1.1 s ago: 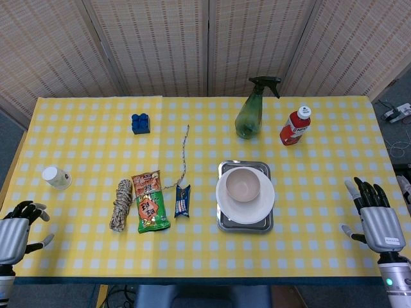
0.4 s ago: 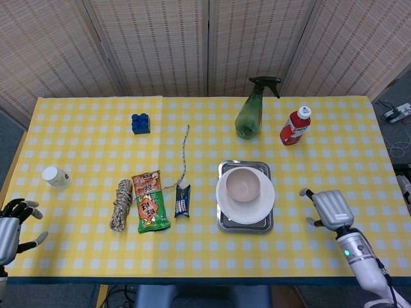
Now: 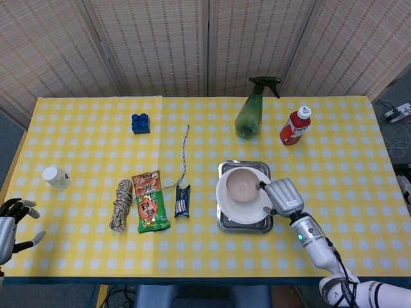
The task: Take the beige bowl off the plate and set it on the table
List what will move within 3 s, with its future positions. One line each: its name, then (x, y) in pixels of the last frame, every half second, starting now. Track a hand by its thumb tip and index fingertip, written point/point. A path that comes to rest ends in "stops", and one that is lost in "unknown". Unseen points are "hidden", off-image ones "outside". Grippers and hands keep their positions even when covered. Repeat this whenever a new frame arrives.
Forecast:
beige bowl: (243, 185) (243, 185) (238, 183) (207, 198) (193, 226) (199, 238) (204, 239)
left robot hand: (44, 232)/(39, 217) (44, 233)/(38, 218) (42, 232)/(35, 217) (40, 232)/(33, 216) (37, 231)/(30, 216) (39, 233)/(33, 217) (45, 236)/(40, 220)
right robot hand: (264, 209)/(258, 188) (253, 207)/(250, 195) (245, 199)/(241, 191) (218, 213)/(215, 207) (205, 238)/(201, 231) (227, 239)/(222, 229) (273, 225)/(268, 208)

